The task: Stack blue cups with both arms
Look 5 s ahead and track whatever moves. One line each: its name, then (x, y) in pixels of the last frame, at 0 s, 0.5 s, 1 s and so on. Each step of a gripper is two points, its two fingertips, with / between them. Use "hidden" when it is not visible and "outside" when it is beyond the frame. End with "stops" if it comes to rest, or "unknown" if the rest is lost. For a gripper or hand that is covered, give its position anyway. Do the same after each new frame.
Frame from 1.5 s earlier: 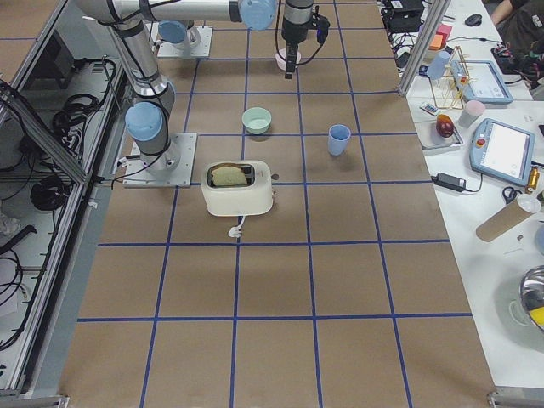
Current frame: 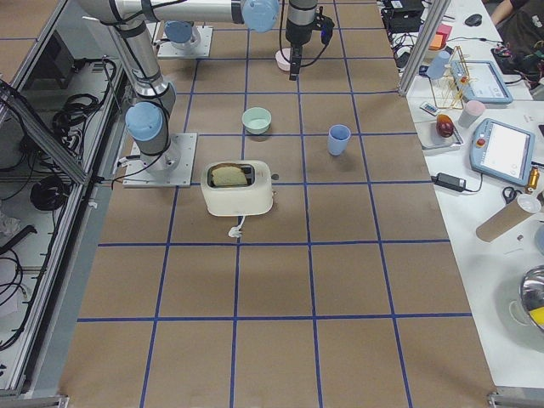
blue cup: (338, 140) (338, 140) (338, 140) (338, 140) (338, 140) (339, 138) (341, 131) (342, 124) (340, 82) (328, 57) (324, 53)
blue cup: hidden hidden (299, 25) (310, 33) (320, 41) (327, 48) (325, 52) (323, 57) (324, 77) stops
left gripper: outside outside (301, 22)/(304, 21) (311, 30)/(314, 29) (321, 38)/(324, 36) (327, 44)/(330, 42) (325, 48)/(327, 46) (323, 52)/(325, 50) outside outside outside
right gripper: (292, 81)/(293, 74) (318, 105)/(318, 98) (337, 126)/(337, 118) (337, 137)/(337, 129) (337, 147)/(337, 139) (339, 150)/(339, 143) (342, 141)/(342, 134) (346, 130)/(346, 124) (341, 85)/(341, 80) (328, 61)/(329, 56) (324, 57)/(325, 53)

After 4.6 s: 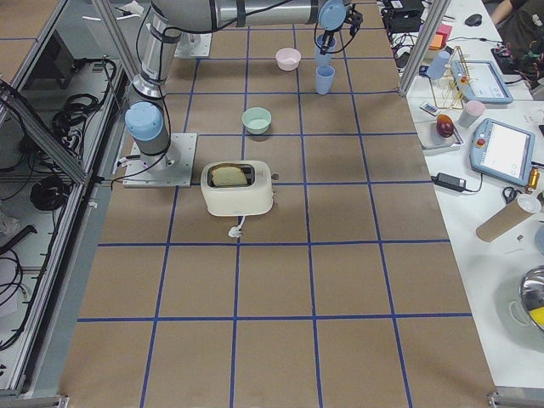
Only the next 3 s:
blue cup: (324, 50) (324, 55) (324, 61) (325, 67) (326, 72) stops
right gripper: (324, 54)/(325, 50) (324, 58)/(325, 54) (324, 62)/(325, 58) (326, 65)/(326, 60) (324, 68)/(325, 63) (314, 74)/(315, 68) (304, 79)/(305, 73)

